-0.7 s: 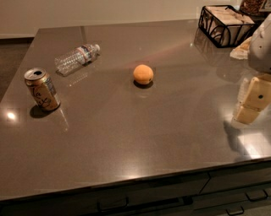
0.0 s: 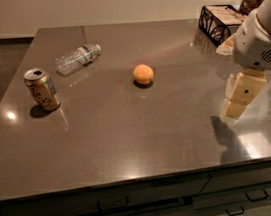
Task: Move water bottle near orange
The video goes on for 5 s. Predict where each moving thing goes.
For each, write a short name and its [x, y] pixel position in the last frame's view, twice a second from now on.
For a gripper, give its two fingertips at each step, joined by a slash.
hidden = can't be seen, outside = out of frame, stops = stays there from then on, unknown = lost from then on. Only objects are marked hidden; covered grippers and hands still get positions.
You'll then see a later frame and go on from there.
robot gripper: [227, 121]/[218, 51] [198, 104]/[188, 43] [174, 91]/[163, 37] [153, 82]/[141, 33] [133, 78]/[120, 33] [117, 78]/[103, 35] [104, 77]/[87, 35] [95, 76]/[74, 36] [91, 73]/[65, 37] [89, 72]/[59, 39] [89, 73]/[58, 43]

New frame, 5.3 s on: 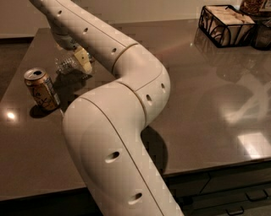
clear plastic water bottle: [77, 59] [78, 59] [80, 58] [85, 59] [91, 63] [99, 71] [105, 77] [109, 81] [112, 83] stops
robot gripper: [89, 73]/[58, 46] [83, 68]/[65, 53] [83, 65]/[70, 55] [89, 65]/[75, 56] [98, 70]/[83, 60] [105, 77]/[90, 67] [111, 84]/[96, 73] [116, 87]/[100, 77] [119, 89]/[102, 80] [122, 90]/[99, 77] [130, 94]/[89, 70]

